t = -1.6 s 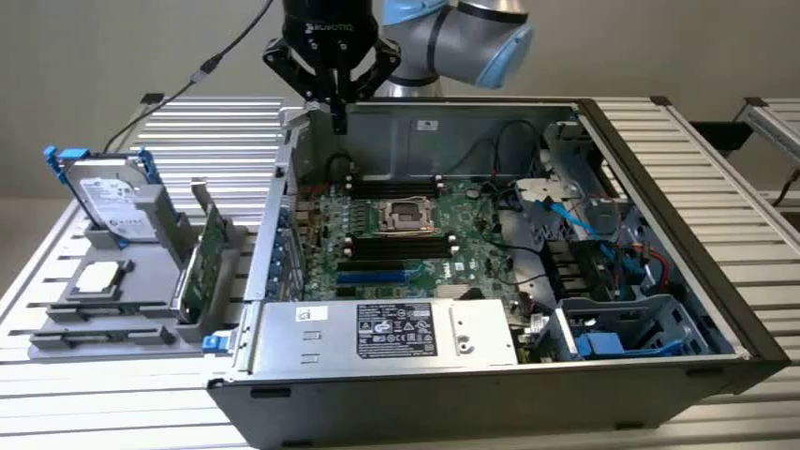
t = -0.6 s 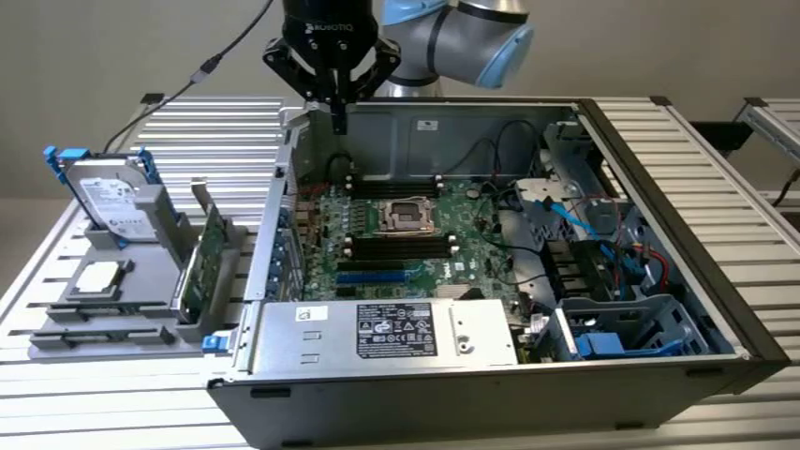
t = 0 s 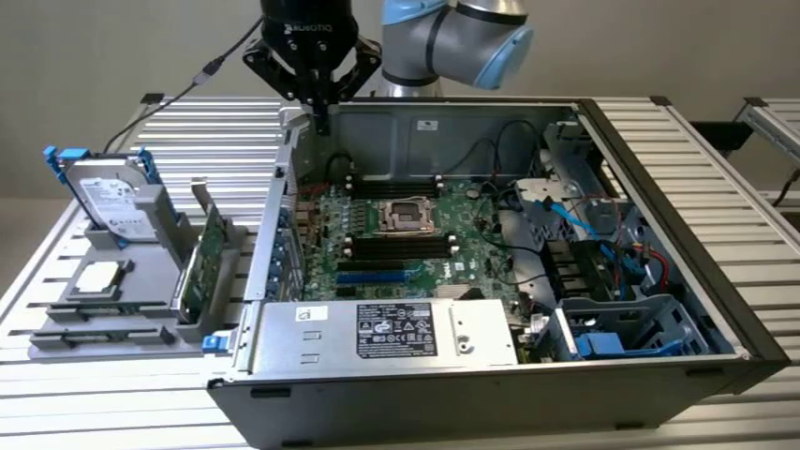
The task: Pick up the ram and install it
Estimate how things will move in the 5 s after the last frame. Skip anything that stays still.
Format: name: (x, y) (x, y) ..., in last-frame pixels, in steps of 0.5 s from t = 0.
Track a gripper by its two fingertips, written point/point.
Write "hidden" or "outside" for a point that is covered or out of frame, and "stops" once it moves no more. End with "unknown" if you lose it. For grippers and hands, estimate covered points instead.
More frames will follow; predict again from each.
gripper: (326, 130)/(325, 130) (304, 132)/(304, 132) (287, 135)/(286, 135) (271, 137)/(270, 137) (250, 139)/(250, 139) (228, 142)/(227, 142) (206, 145)/(206, 145) (188, 150)/(188, 150) (171, 154)/(170, 154) (154, 159)/(154, 159) (138, 164)/(138, 164)

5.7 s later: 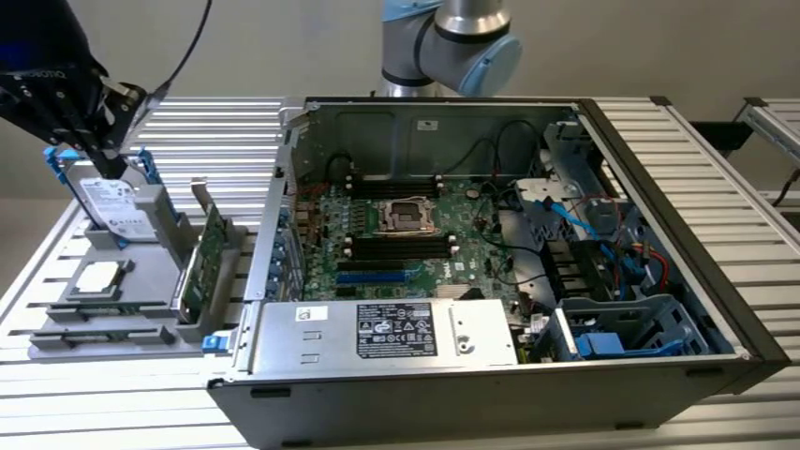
gripper: (117, 173)/(116, 173) (103, 181)/(103, 181) (90, 189)/(90, 189) (78, 197)/(77, 197) (66, 205)/(66, 205) stops

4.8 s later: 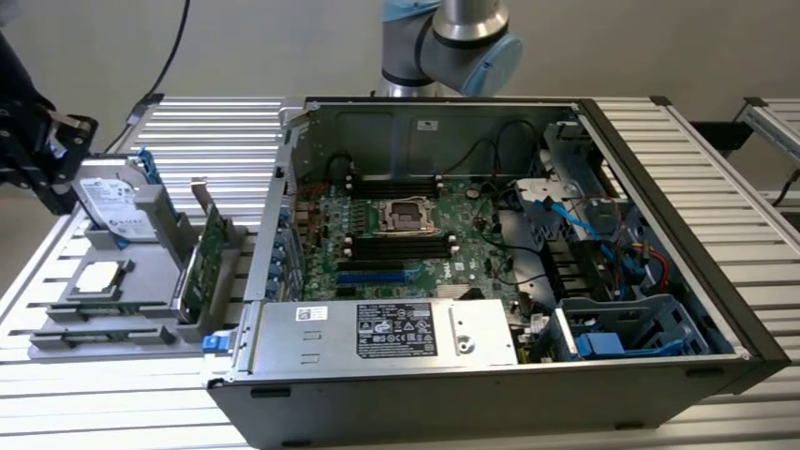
gripper: (66, 208)/(65, 208) (66, 210)/(65, 210) (66, 212)/(65, 212) (66, 214)/(65, 214) (67, 217)/(66, 217) (69, 221)/(69, 222) (70, 224)/(69, 224) (70, 226)/(70, 226) (71, 228)/(71, 229) stops

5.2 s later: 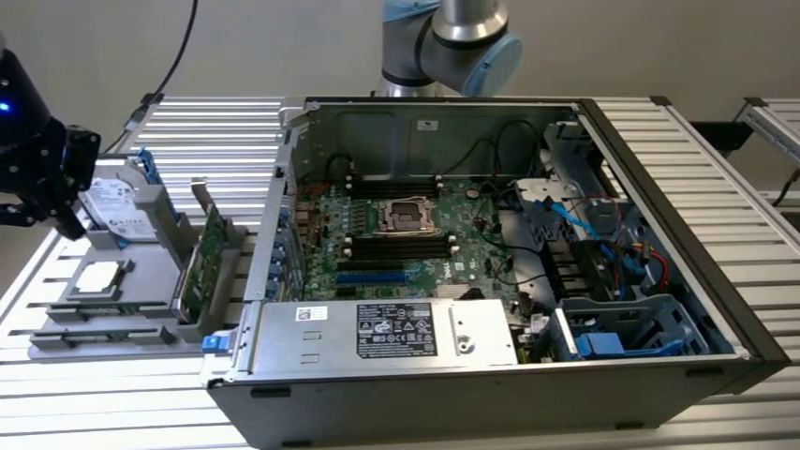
gripper: (73, 234)/(73, 235) (74, 236)/(74, 237) (75, 239)/(75, 239) (76, 241)/(75, 241) (77, 243)/(77, 243) (78, 245)/(78, 245) (78, 246)/(78, 247) (78, 246)/(77, 248) (81, 241)/(72, 256) (79, 253)/(71, 269) (77, 265)/(69, 281)

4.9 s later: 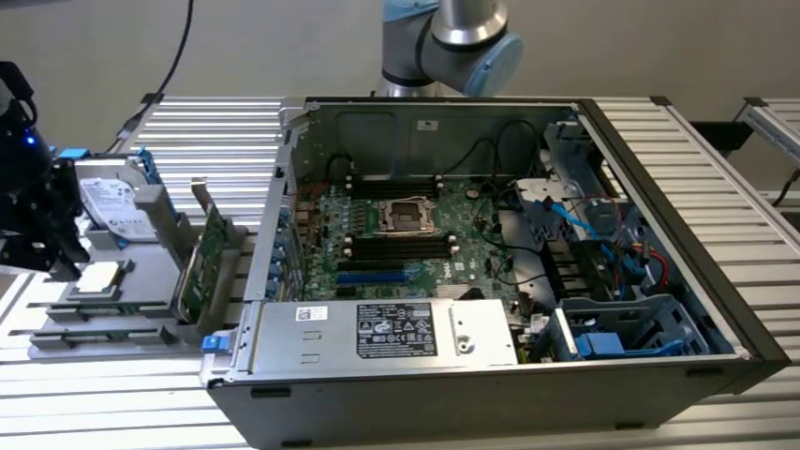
gripper: (78, 263)/(69, 279) (77, 274)/(69, 291) (78, 283)/(71, 299) (82, 289)/(75, 306) (86, 294)/(80, 311) (90, 299)/(85, 315) (95, 303)/(89, 320) (99, 308)/(93, 324) (103, 312)/(97, 327) (106, 317)/(100, 333) (110, 322)/(103, 338)

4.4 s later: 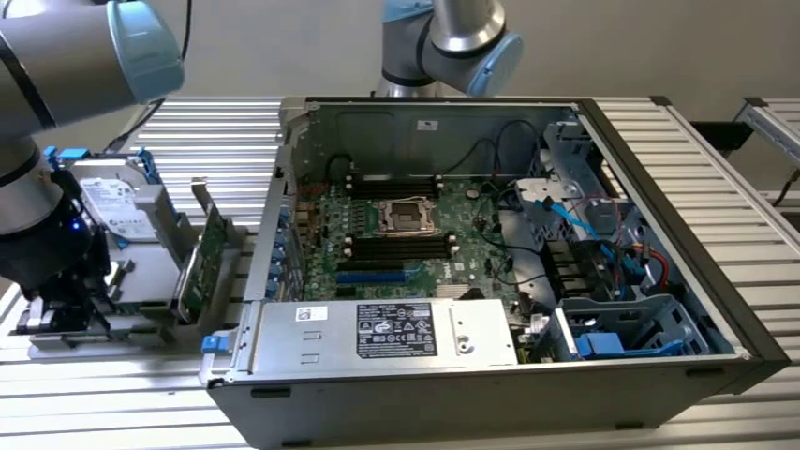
gripper: (106, 315)/(100, 331) (109, 322)/(102, 338) (113, 325)/(106, 341) (117, 328)/(109, 344) (118, 329)/(109, 345) (117, 330)/(110, 344) stops

